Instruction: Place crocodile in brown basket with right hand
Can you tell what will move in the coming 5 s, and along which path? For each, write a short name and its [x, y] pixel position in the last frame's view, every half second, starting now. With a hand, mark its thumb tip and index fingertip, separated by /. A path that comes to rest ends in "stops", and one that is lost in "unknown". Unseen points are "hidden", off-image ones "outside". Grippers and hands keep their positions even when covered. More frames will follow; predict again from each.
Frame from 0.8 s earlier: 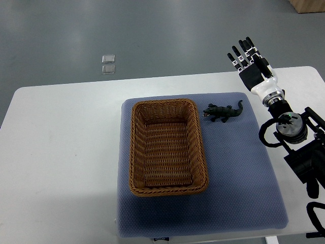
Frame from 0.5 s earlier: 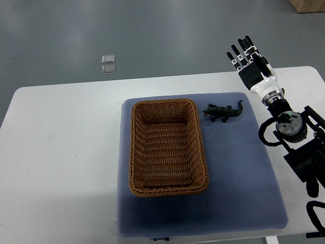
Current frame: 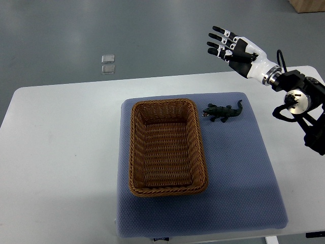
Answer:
dark toy crocodile: [223, 112] [223, 112] [223, 112] [223, 112] [223, 112] [223, 113] [223, 113] [218, 100] [210, 81] [178, 93] [164, 119]
right robot hand: [227, 57]/[213, 28] [222, 88]/[204, 61] [227, 105]/[206, 82] [226, 115]/[208, 91] [223, 121]/[208, 96] [223, 123]/[209, 104] [224, 122]/[212, 108] [220, 109]/[208, 96] [215, 89]/[200, 75] [184, 101]/[168, 88] [170, 124]/[153, 110]

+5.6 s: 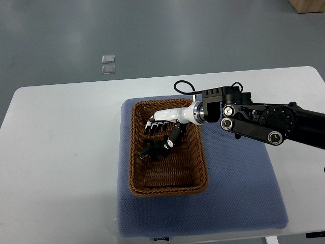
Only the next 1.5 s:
right robot hand: [166, 149]/[146, 133] [167, 101]/[156, 74] [198, 64]/[189, 35] [242, 52]/[229, 30]

